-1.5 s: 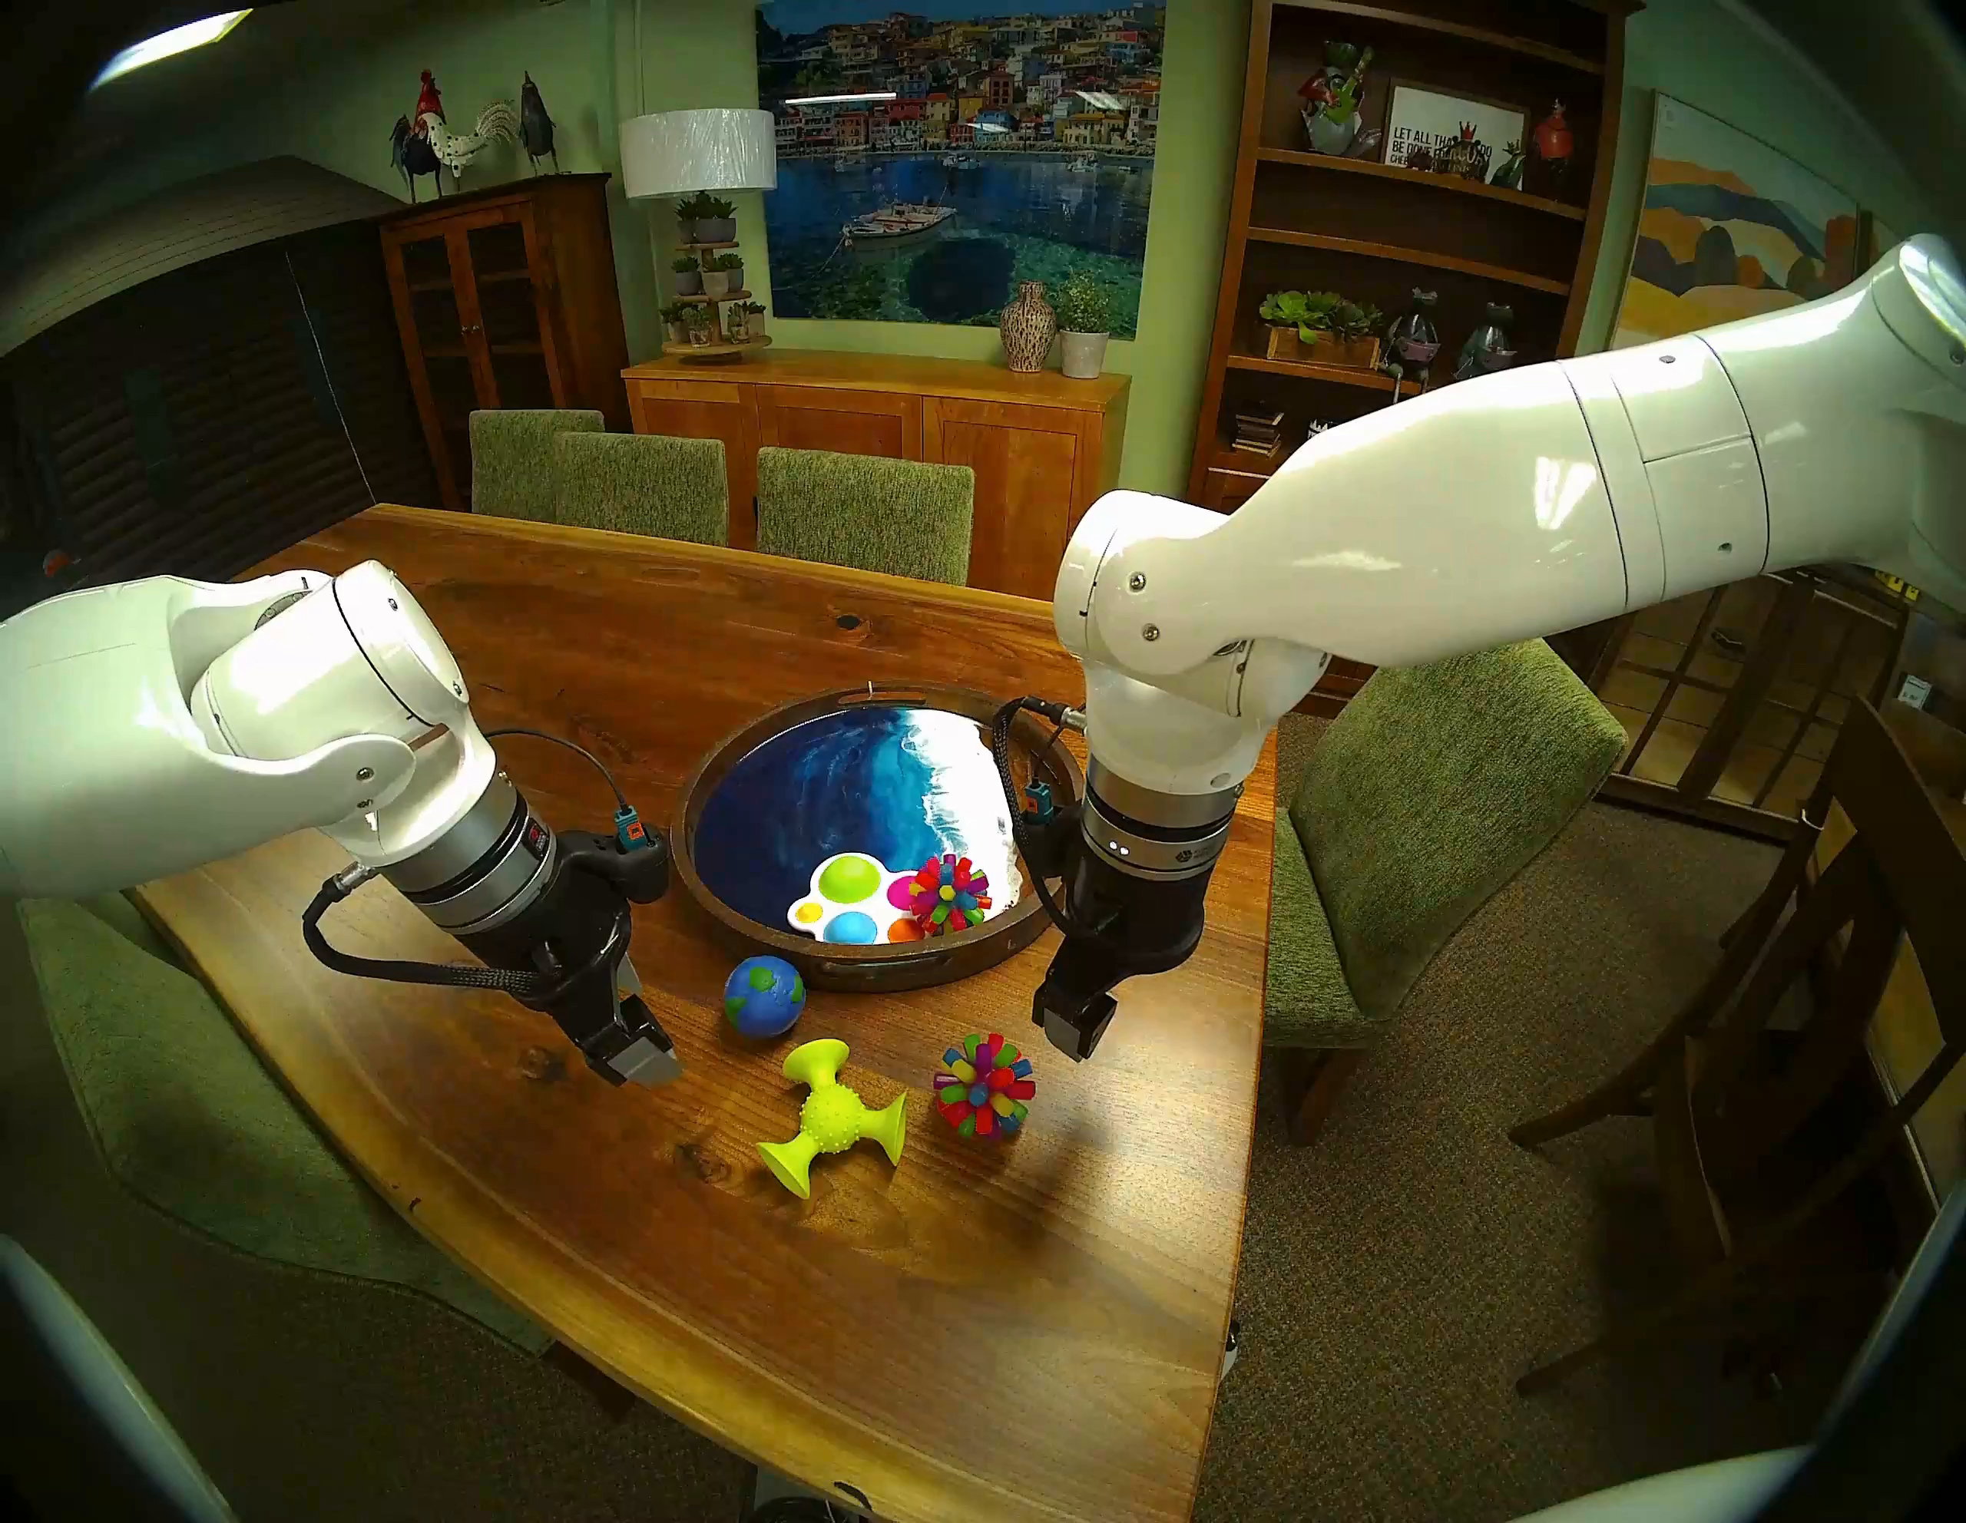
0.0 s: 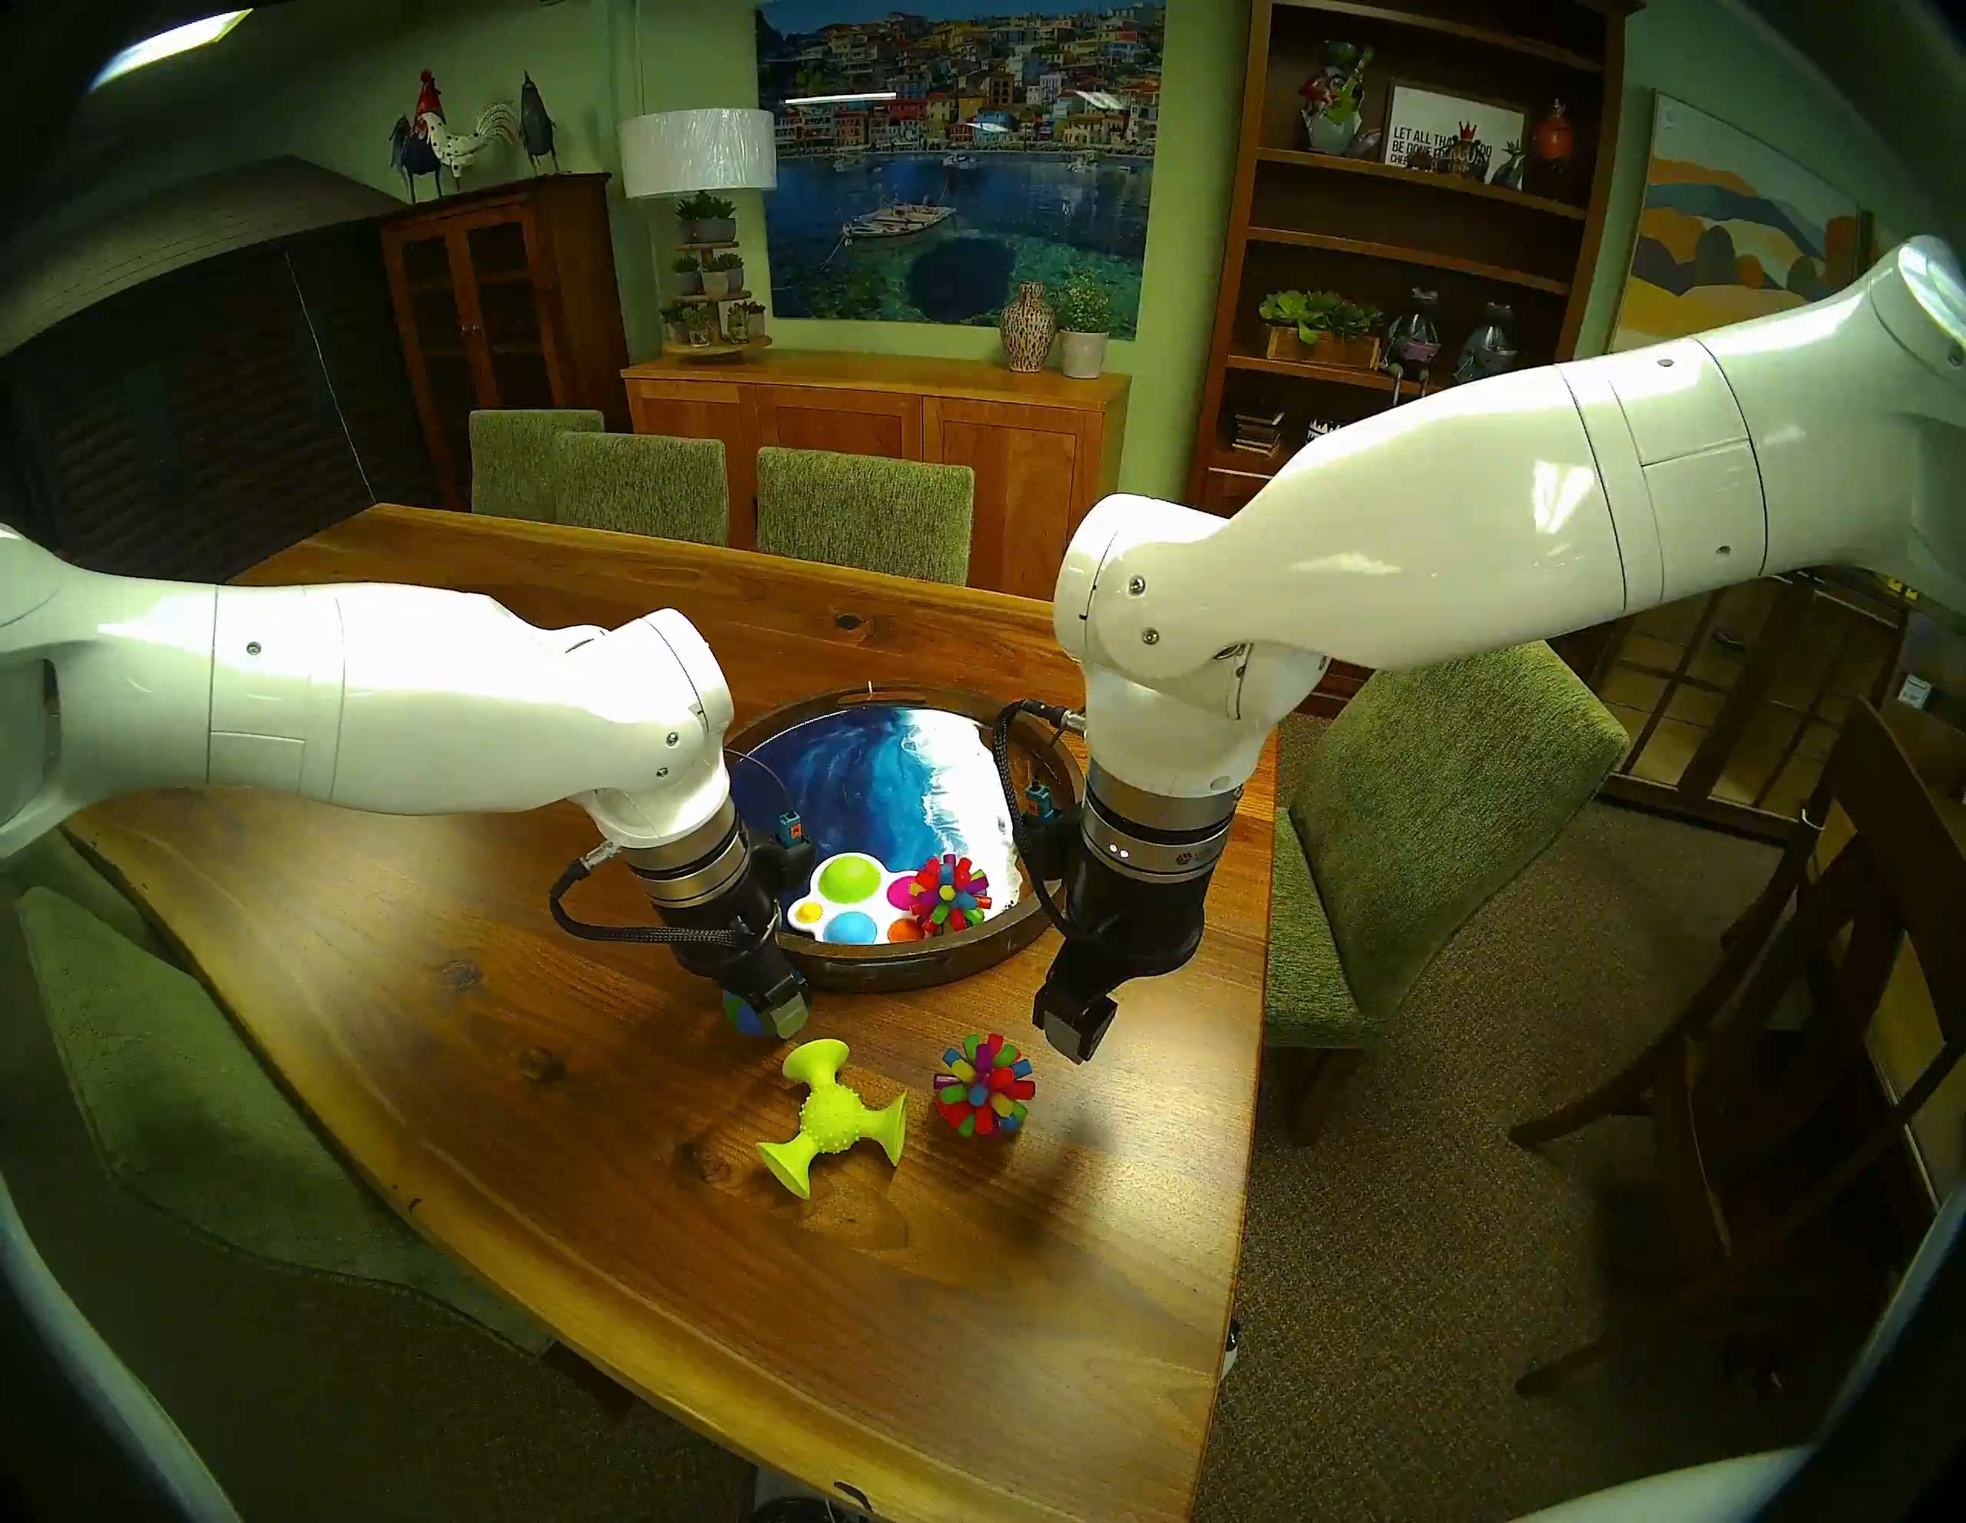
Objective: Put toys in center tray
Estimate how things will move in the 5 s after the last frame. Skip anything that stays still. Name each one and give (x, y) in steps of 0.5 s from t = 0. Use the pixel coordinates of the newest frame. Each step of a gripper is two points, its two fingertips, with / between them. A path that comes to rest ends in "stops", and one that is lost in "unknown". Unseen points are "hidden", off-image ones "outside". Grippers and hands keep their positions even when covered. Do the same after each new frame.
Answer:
blue and green globe ball: (762, 995) (770, 968) (779, 942) (783, 884) (771, 844) (756, 872) (745, 870) (742, 868) (740, 867) (738, 866) hidden
robot's left gripper: (729, 949)/(781, 1008) (758, 980)/(768, 993) (767, 929)/(776, 939) (770, 855)/(780, 863) (758, 819)/(768, 825) (727, 820)/(786, 864) (777, 815)/(830, 870) (778, 947)/(816, 1026) (747, 1020)/(766, 1130) (756, 1030)/(783, 1139) (783, 1044)/(811, 1147)

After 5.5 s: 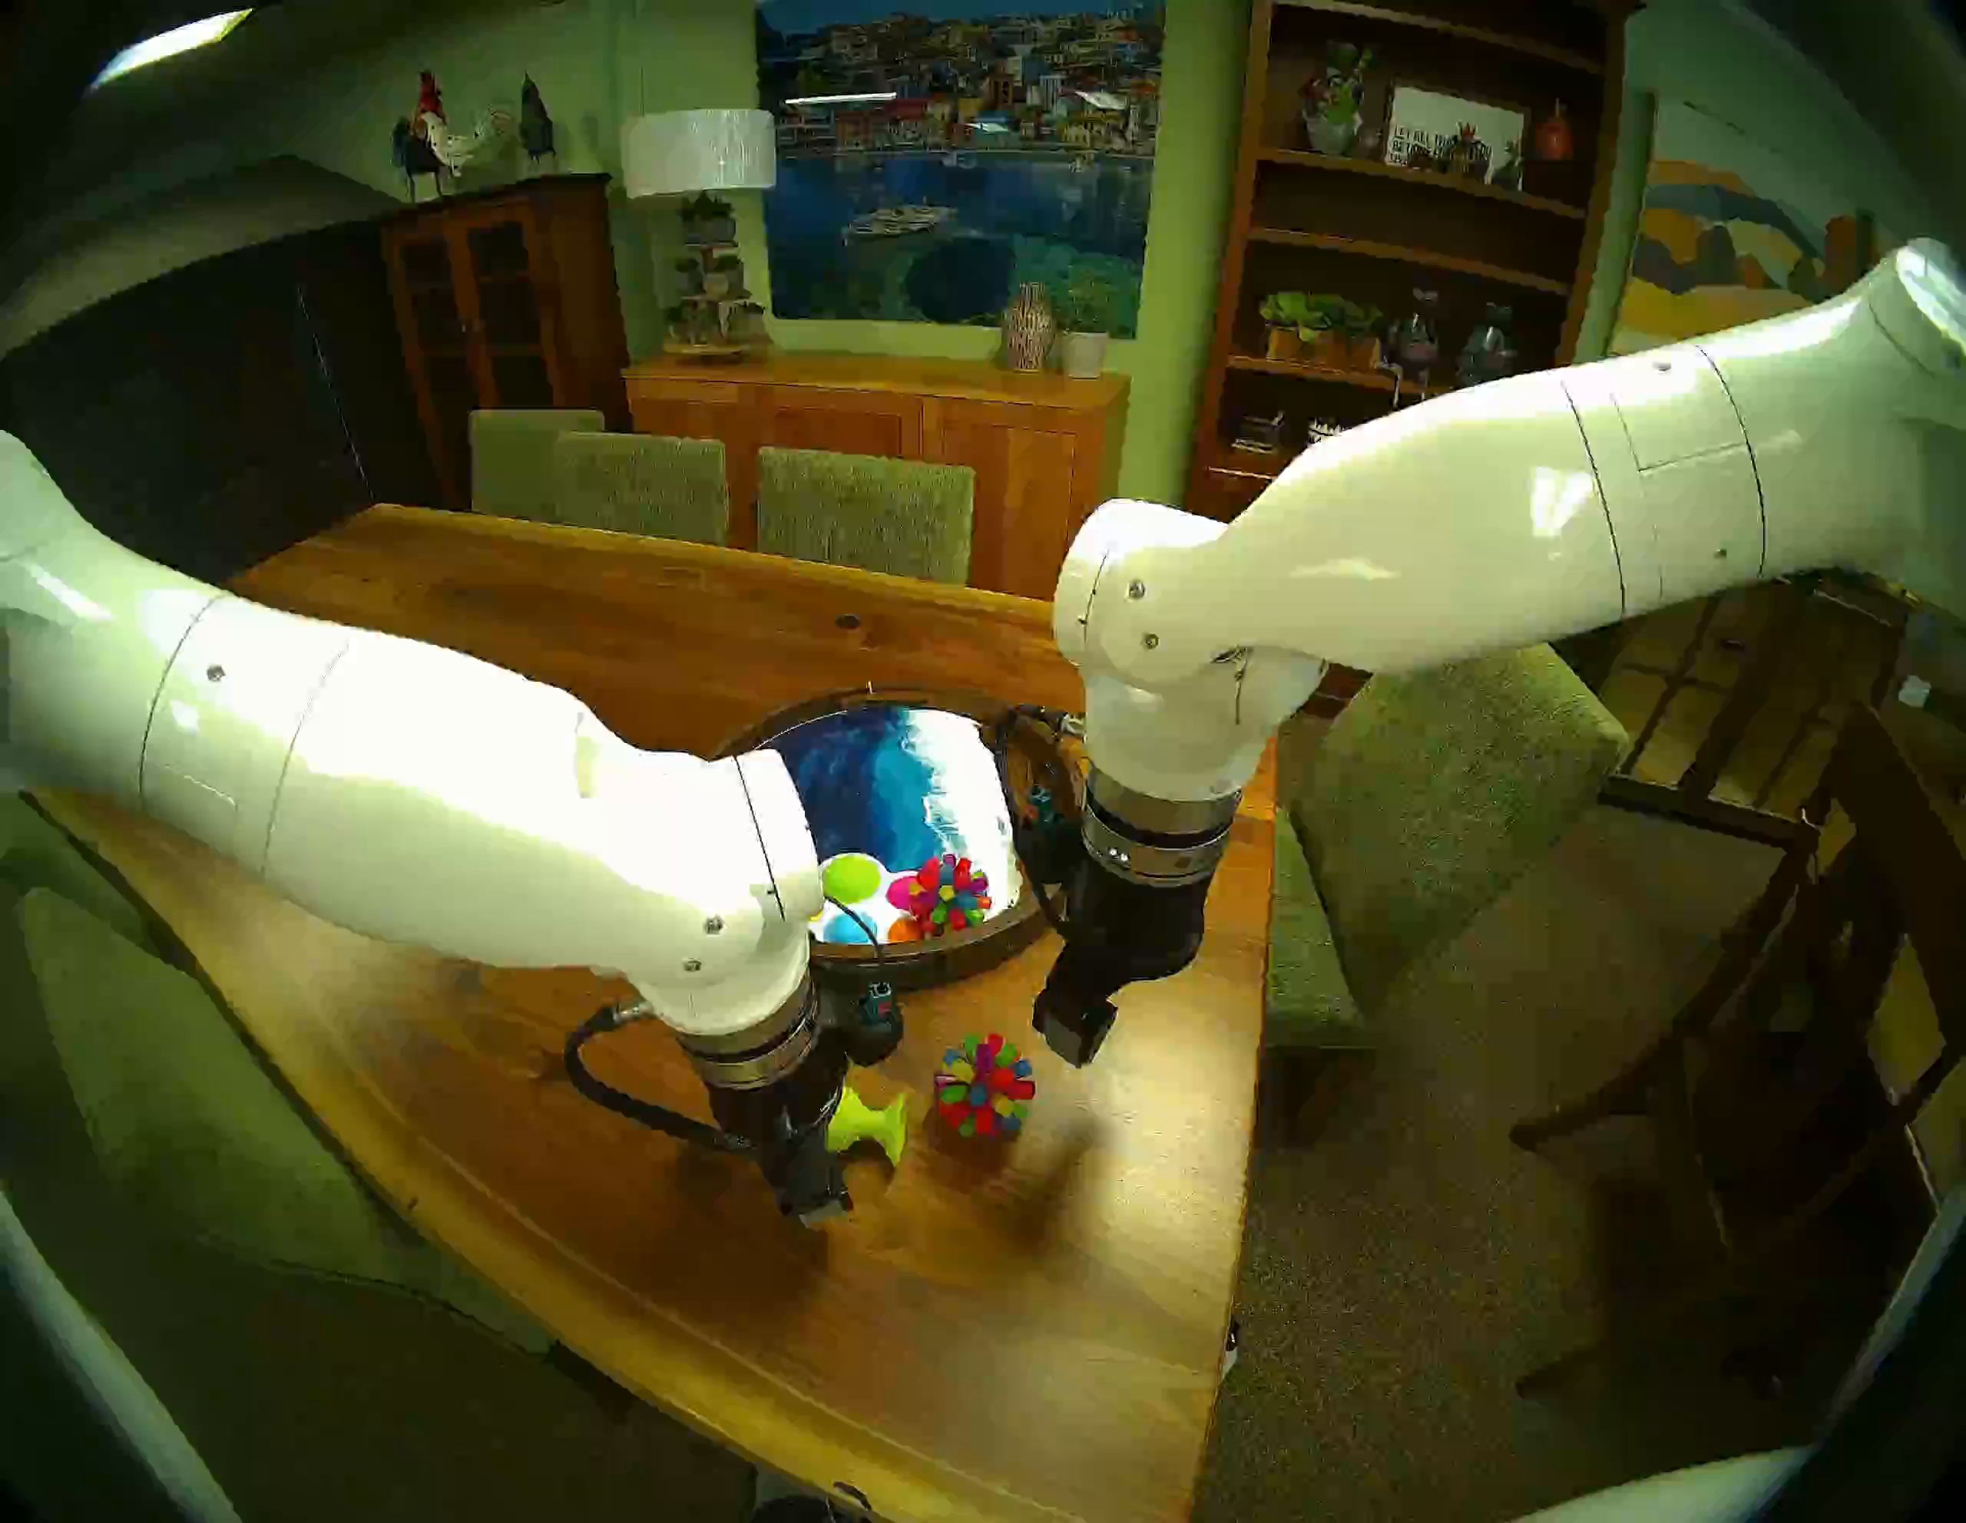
lime three-pronged suction toy: (832, 1118) (848, 1124) (835, 1027) (816, 922) (801, 856) (807, 859) (814, 881) stops
robot's left gripper: (781, 1083)/(812, 1185) (798, 1115)/(809, 1142) (786, 1066)/(791, 1076) (774, 918)/(780, 926) (768, 862)/(774, 869) (773, 828)/(807, 852) (778, 846)/(832, 899) (708, 948)/(753, 1017) (636, 959)/(681, 1031) (609, 931)/(656, 1005) (591, 921)/(635, 999)
robot's right gripper: (1150, 945)/(1087, 1024) (1150, 945)/(1087, 1024) (1150, 945)/(1087, 1024) (1150, 945)/(1087, 1024) (1150, 944)/(1087, 1024) (1151, 944)/(1087, 1024) (1150, 945)/(1087, 1024) (1151, 945)/(1087, 1024) (1151, 945)/(1087, 1024) (1143, 953)/(1080, 1036) (1068, 957)/(1005, 1047)

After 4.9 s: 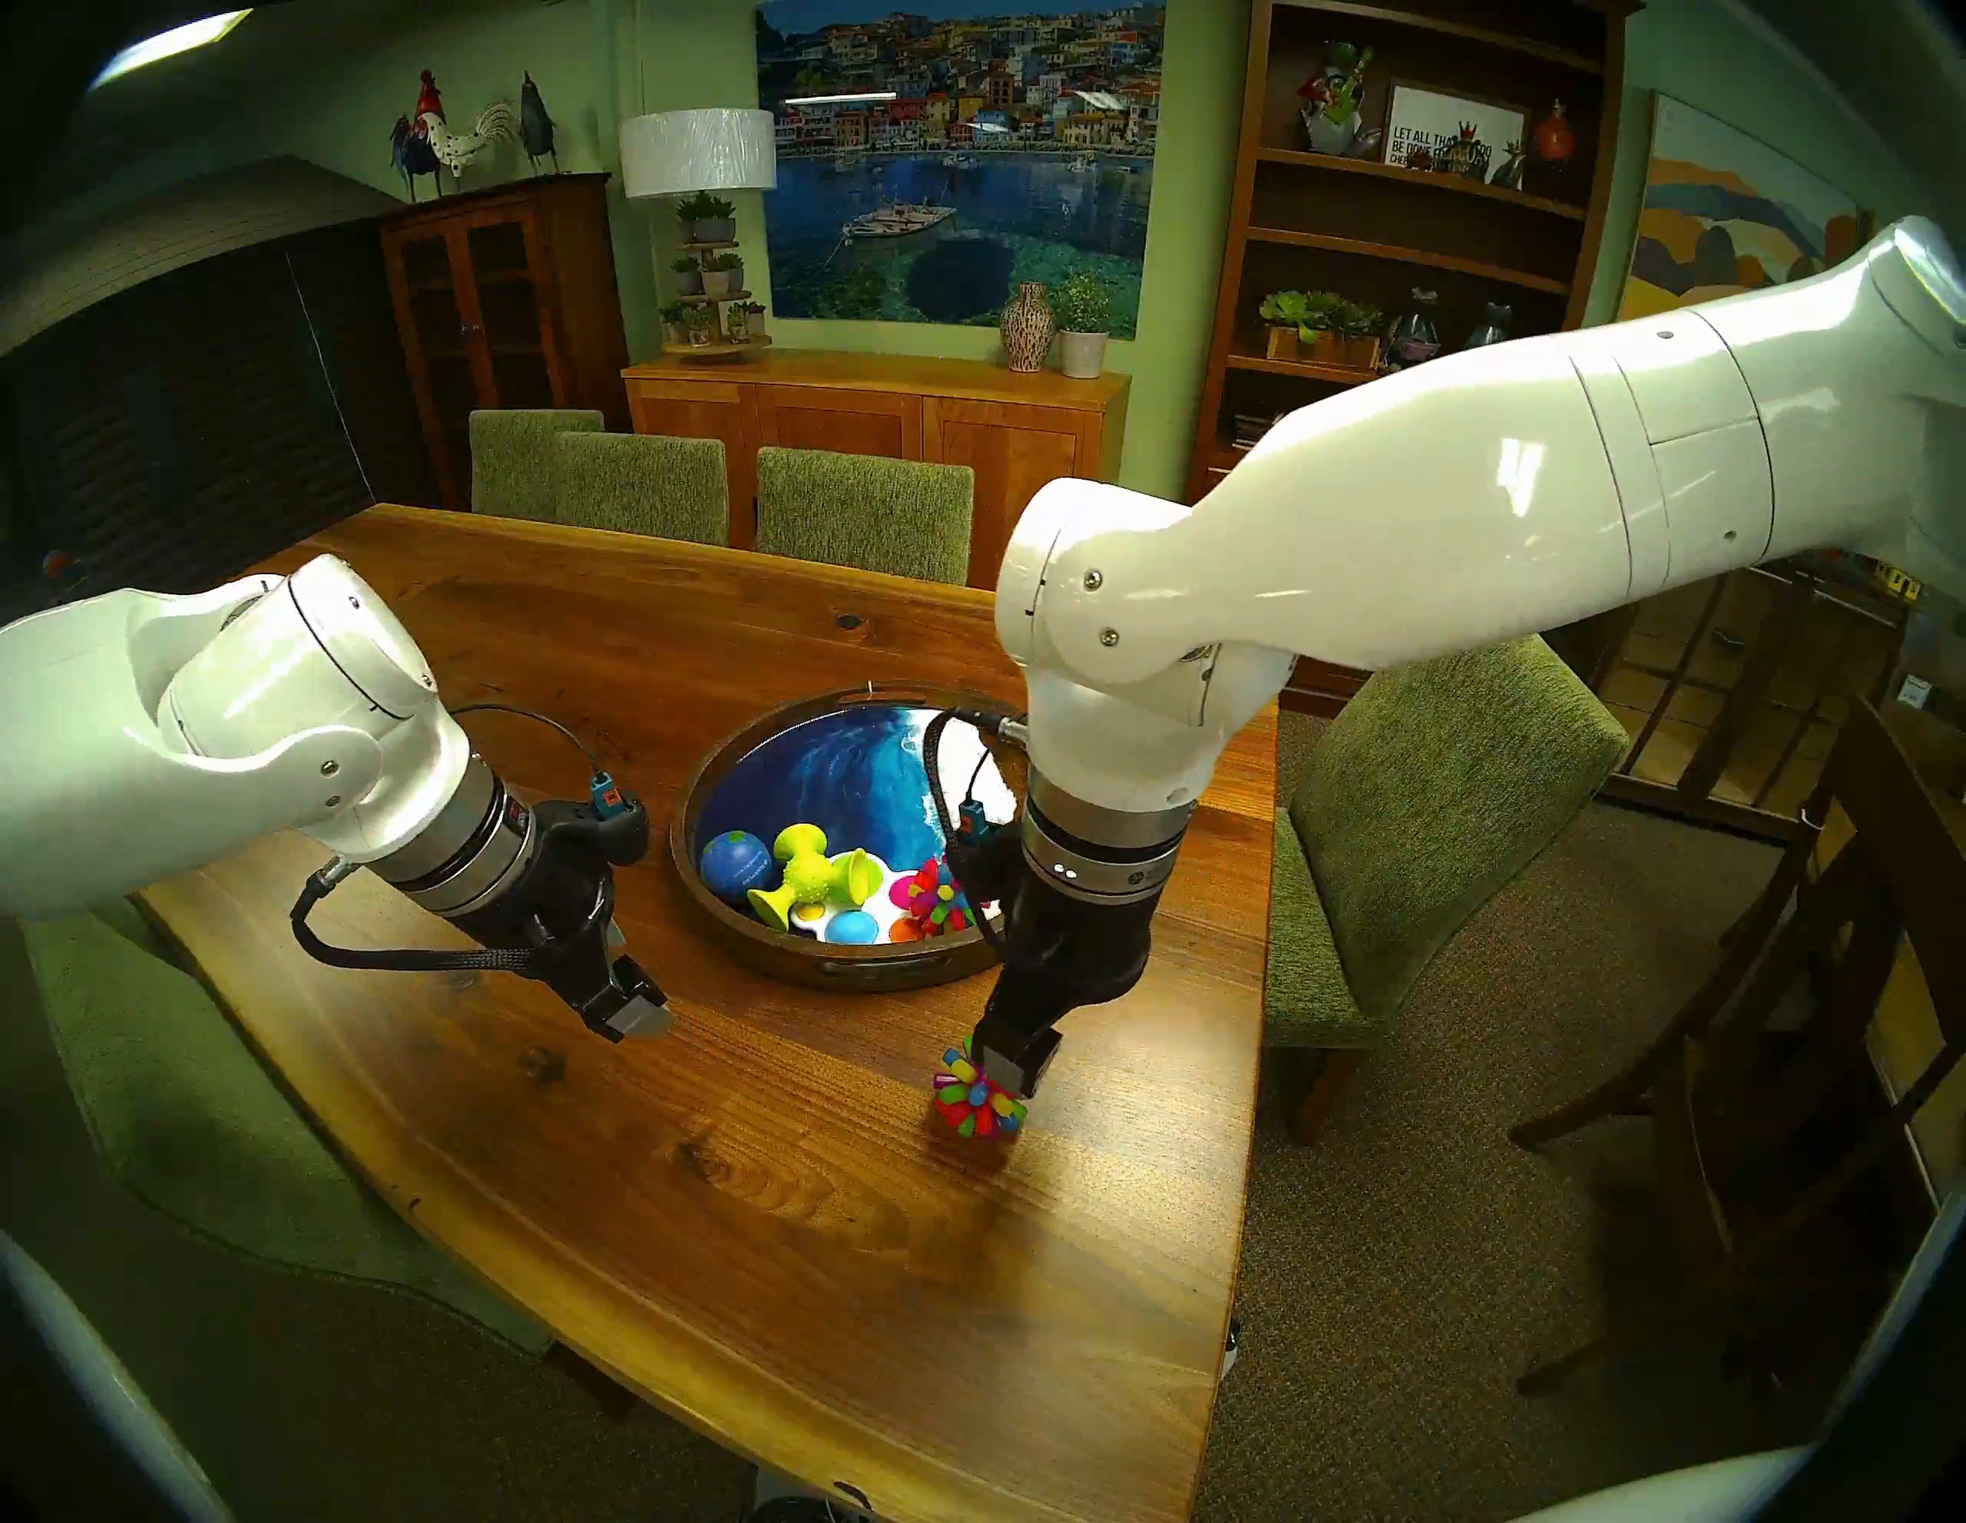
multicolored spiky ball: (983, 1087) (983, 1087) (983, 1087) (977, 1087) (971, 1047) (970, 959) (974, 829) (992, 804) (1008, 786) (1006, 807) (1004, 817)
robot's left gripper: (594, 921)/(639, 998) (580, 923)/(620, 1005) (557, 935)/(586, 1021) (534, 943)/(554, 1034) (522, 931)/(541, 1025) stops
robot's right gripper: (1088, 961)/(1026, 1051) (1023, 958)/(960, 1043) (1024, 1006)/(959, 1089) (1024, 1051)/(958, 1131) (1003, 1093)/(996, 1101) (1009, 954)/(1003, 960) (1002, 845)/(996, 849) (1021, 815)/(1016, 818) (1030, 792)/(1025, 795) (1006, 808)/(1001, 810) (1042, 762)/(970, 793)

